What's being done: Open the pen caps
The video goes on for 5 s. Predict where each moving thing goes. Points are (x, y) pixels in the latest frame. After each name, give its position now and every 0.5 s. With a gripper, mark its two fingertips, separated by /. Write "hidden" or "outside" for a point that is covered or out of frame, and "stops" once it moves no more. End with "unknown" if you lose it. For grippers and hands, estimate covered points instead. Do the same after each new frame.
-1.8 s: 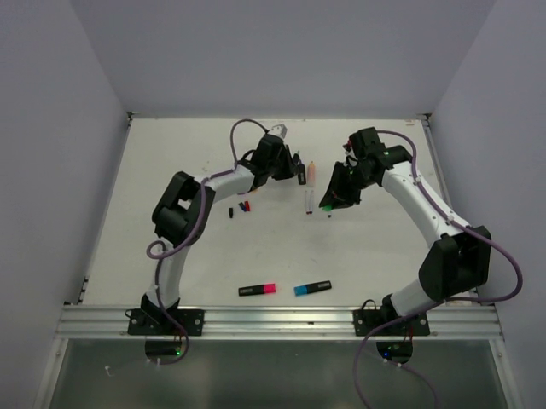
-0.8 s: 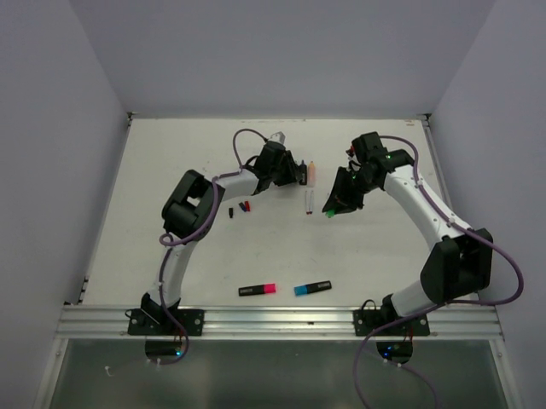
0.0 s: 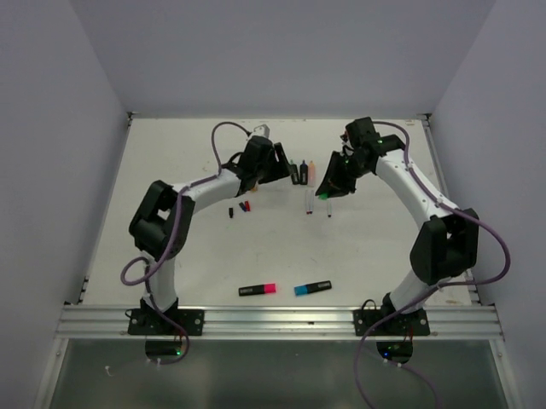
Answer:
green cap: (323, 195) (288, 177) (240, 192) (231, 195) (226, 195) stops
robot's left gripper: (275, 173)/(291, 168) (233, 150)/(252, 144) (201, 171)/(223, 163) (200, 184)/(222, 175) (200, 185)/(222, 177) (199, 195)/(221, 187) (209, 204)/(228, 198) (225, 242)/(242, 235) (227, 249)/(242, 239) (221, 253)/(237, 242) (222, 254)/(238, 243)
robot's right gripper: (318, 193)/(322, 194) (284, 174)/(288, 176) (234, 190)/(238, 190) (226, 194)/(230, 194) (222, 193)/(226, 194) (220, 187)/(229, 188) (260, 136)/(270, 139) (296, 212)/(305, 212) (288, 270)/(289, 270) (273, 296)/(274, 296) (273, 292)/(273, 292)

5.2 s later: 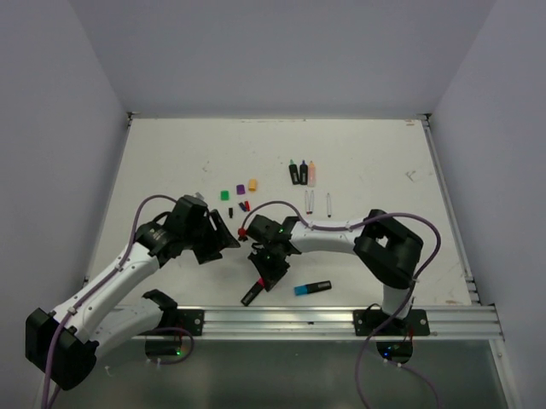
black highlighter with pink cap: (255, 291) (247, 285) (247, 285) (247, 285) (252, 286) (257, 271) (272, 254) (276, 244) (276, 244) (276, 244) (287, 265)
robot's left gripper: (222, 254)/(238, 243) (223, 257)/(238, 247) (228, 280)/(246, 273) (234, 289)/(248, 285) (246, 294)/(254, 292) (250, 282)/(257, 282) (272, 261)/(278, 261) (274, 252)/(279, 251) (274, 253)/(280, 252) (275, 253)/(281, 252) (275, 246)/(275, 246)
robot's right gripper: (266, 287)/(266, 287) (261, 253)/(264, 252) (263, 240)/(272, 239) (301, 215)/(310, 217) (308, 221)/(317, 223) (306, 223)/(315, 225) (274, 223)/(285, 226) (269, 220)/(278, 222) (269, 221)/(276, 223) (268, 222)/(275, 224) (269, 228)/(275, 230)

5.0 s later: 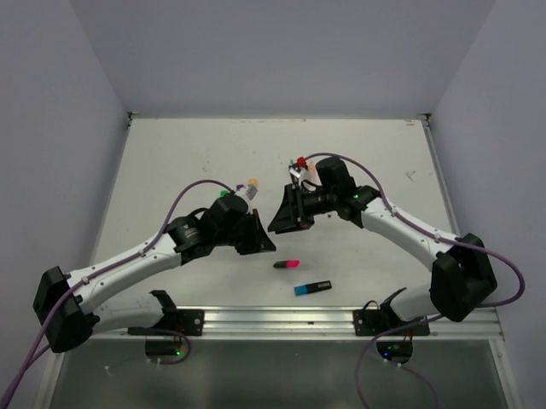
black highlighter with pink cap: (287, 264) (285, 279) (285, 279) (285, 279) (285, 279) (285, 279) (284, 278) (274, 267) stops
blue-tipped black highlighter: (313, 288) (313, 289) (313, 289) (313, 289) (313, 289) (313, 289) (310, 283) (289, 255) (288, 254) (288, 254) (299, 263)
light blue cap: (300, 291) (301, 292) (301, 292) (301, 292) (301, 292) (301, 292) (297, 286) (285, 265) stops
robot's left gripper: (275, 247)/(275, 247) (270, 258)/(280, 259) (266, 261)/(284, 270) (265, 249)/(276, 252) (260, 228)/(268, 229) (257, 215)/(266, 215) (263, 192)/(271, 191) (251, 182)/(260, 182) (239, 175)/(247, 174) stops
robot's right gripper: (268, 227)/(275, 230) (295, 226)/(307, 229) (313, 225)/(325, 229) (312, 250)/(323, 252) (322, 275)/(335, 272) (316, 293)/(325, 290) (298, 294)/(307, 291) (277, 263)/(286, 260) (275, 236)/(285, 233) (276, 235)/(285, 234) (292, 256)/(301, 255)

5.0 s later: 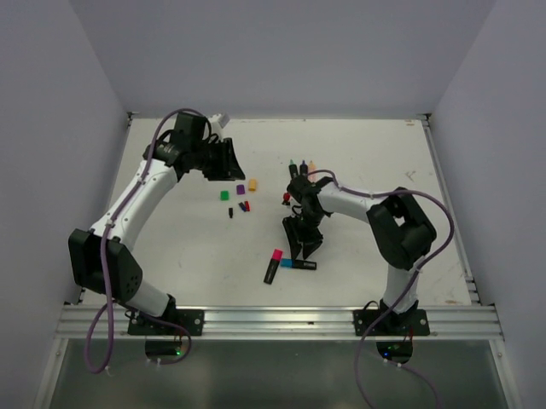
blue-tipped black highlighter: (299, 264) (299, 266) (297, 268) (297, 268) (300, 268) (293, 252) (280, 226) (271, 212) (268, 212) (267, 209) (271, 207)
light blue cap: (287, 263) (287, 260) (285, 262) (290, 258) hidden hidden hidden (267, 200) (265, 199) (264, 197) (266, 195)
robot's left gripper: (236, 177)/(244, 176) (237, 181)/(245, 180) (237, 186)/(245, 185) (237, 189)/(245, 188) (237, 193)/(246, 191) (251, 203)/(259, 199) (259, 196)/(265, 192) (261, 198)/(266, 194) (263, 195)/(267, 192) (265, 194)/(266, 193) (268, 190)/(268, 190)
robot's right gripper: (293, 257)/(303, 256) (297, 264)/(309, 261) (295, 268)/(307, 262) (297, 270)/(304, 267) (295, 270)/(301, 268) (287, 241)/(294, 239) (272, 218)/(278, 217) (268, 213)/(275, 212) (265, 213)/(272, 211) (264, 210)/(270, 208) (269, 207)/(278, 207)

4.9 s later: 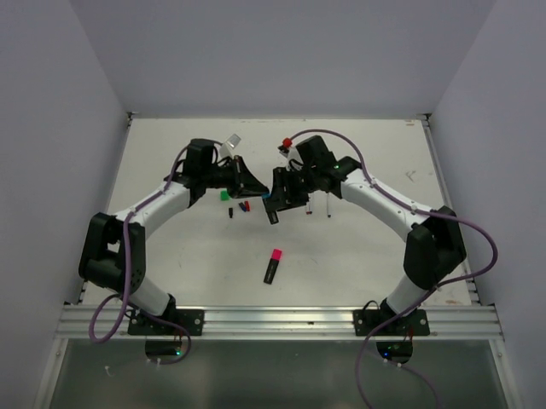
blue-tipped black highlighter: (270, 207) (272, 205) (275, 197) (307, 189) (317, 175) (320, 171) (318, 172) hidden hidden (317, 172) (317, 172)
light blue cap: (266, 195) (267, 192) (266, 183) (251, 180) (220, 190) (210, 200) stops
robot's left gripper: (267, 191)/(267, 191) (271, 188)/(271, 187) (266, 172)/(267, 171) (250, 177)/(251, 176) (215, 189)/(216, 189) (207, 200)/(208, 200) (208, 203)/(217, 200) (206, 203)/(220, 200) (202, 205)/(219, 200) stops
robot's right gripper: (268, 207)/(277, 207) (265, 206)/(267, 207) (267, 196)/(271, 195) (309, 188)/(314, 187) (317, 171)/(322, 171) (318, 172)/(322, 173) (313, 169)/(322, 171) (309, 173)/(324, 173) (284, 243)/(299, 240) (267, 255)/(286, 255) (266, 270)/(283, 269)

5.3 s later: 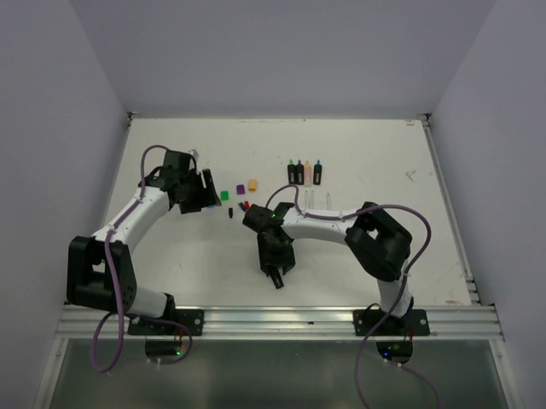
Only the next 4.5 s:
black highlighter with pink cap: (274, 272) (278, 262) (272, 232) (269, 213) (273, 215) (274, 217) (274, 217) (275, 217) (276, 210) (275, 200)
robot's left gripper: (201, 208)/(219, 202) (207, 208)/(223, 203) (243, 206)/(254, 200) (259, 202)/(269, 196) (257, 196)/(269, 190) (265, 200)/(275, 195) (271, 207)/(278, 203) (274, 205)/(276, 204) (275, 199)/(276, 198) (275, 186)/(276, 184)
robot's right gripper: (267, 272)/(281, 271) (276, 272)/(283, 270) (276, 218)/(283, 216) (264, 216)/(270, 215) (273, 220)/(279, 219) (272, 219)/(278, 218) (272, 220)/(278, 219) (272, 219)/(278, 218) (276, 218)/(285, 218) (269, 212)/(270, 212)

